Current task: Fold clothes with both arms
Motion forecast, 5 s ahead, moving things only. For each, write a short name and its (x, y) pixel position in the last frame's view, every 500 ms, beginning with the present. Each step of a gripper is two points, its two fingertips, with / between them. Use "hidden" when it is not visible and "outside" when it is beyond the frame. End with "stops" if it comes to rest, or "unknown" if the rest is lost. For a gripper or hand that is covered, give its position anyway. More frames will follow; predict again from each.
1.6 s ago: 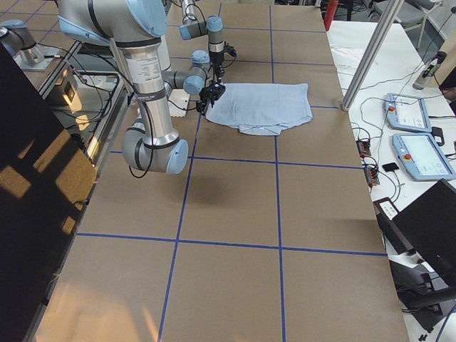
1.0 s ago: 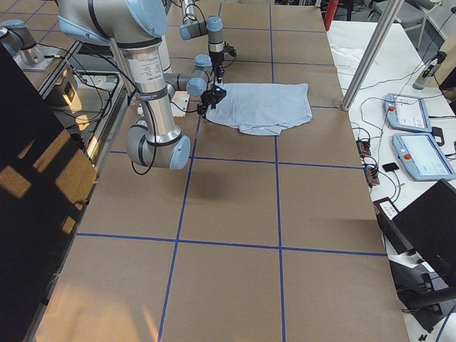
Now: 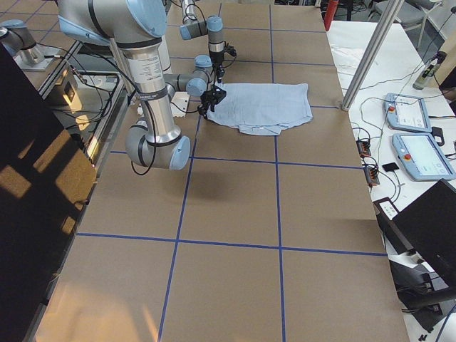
light blue shirt: (260, 108) (260, 108) (260, 108) (260, 108) (260, 108) (260, 108) (260, 108) (260, 107) (257, 106) (245, 103) (236, 101)
robot's left gripper: (219, 83)/(220, 83) (219, 83)/(219, 83) (219, 83)/(219, 83) (219, 84)/(219, 84) (220, 84)/(220, 84) (220, 84)/(220, 84) (220, 84)/(220, 84) (219, 83)/(219, 83) (217, 73)/(217, 73) (203, 61)/(203, 61) (192, 58)/(192, 58)
robot's right gripper: (212, 113)/(206, 119) (213, 110)/(204, 119) (213, 111)/(204, 120) (212, 112)/(204, 120) (212, 112)/(204, 119) (212, 112)/(205, 119) (210, 115)/(210, 115) (211, 108)/(211, 109) (211, 102)/(211, 102) (201, 93)/(201, 93) (188, 82)/(188, 82)

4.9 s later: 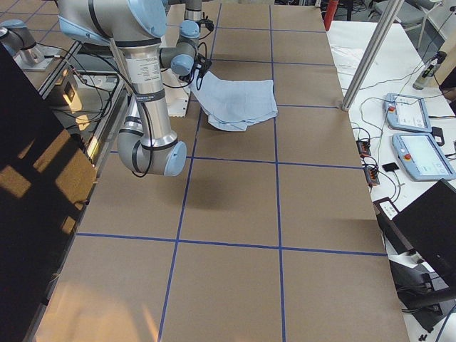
light blue shirt: (235, 101) (239, 101) (243, 101) (248, 100) (249, 102) stops
robot's left gripper: (192, 59)/(192, 59) (201, 58)/(201, 58) (231, 57)/(231, 57) (256, 65)/(256, 65) (264, 70)/(264, 70) (264, 69)/(265, 70) (267, 58)/(272, 63) (272, 41)/(275, 46) (281, 7)/(281, 14) outside outside
robot's right gripper: (189, 83)/(189, 83) (205, 83)/(205, 83) (236, 83)/(236, 83) (262, 92)/(262, 92) (270, 97)/(270, 97) (273, 93)/(271, 97) (279, 84)/(273, 96) (285, 90)/(282, 103) (291, 119)/(296, 133) (277, 169)/(284, 188) (263, 193)/(267, 216)

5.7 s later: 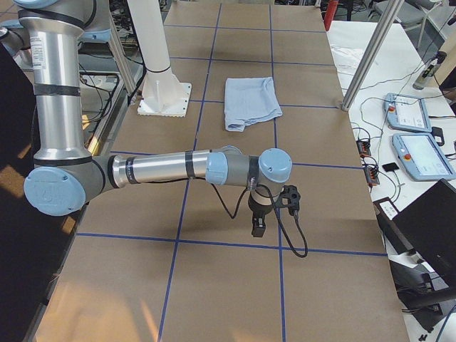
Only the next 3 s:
robot's right gripper: (254, 208)/(255, 233) (248, 214)/(246, 239) (246, 216)/(244, 241) stops

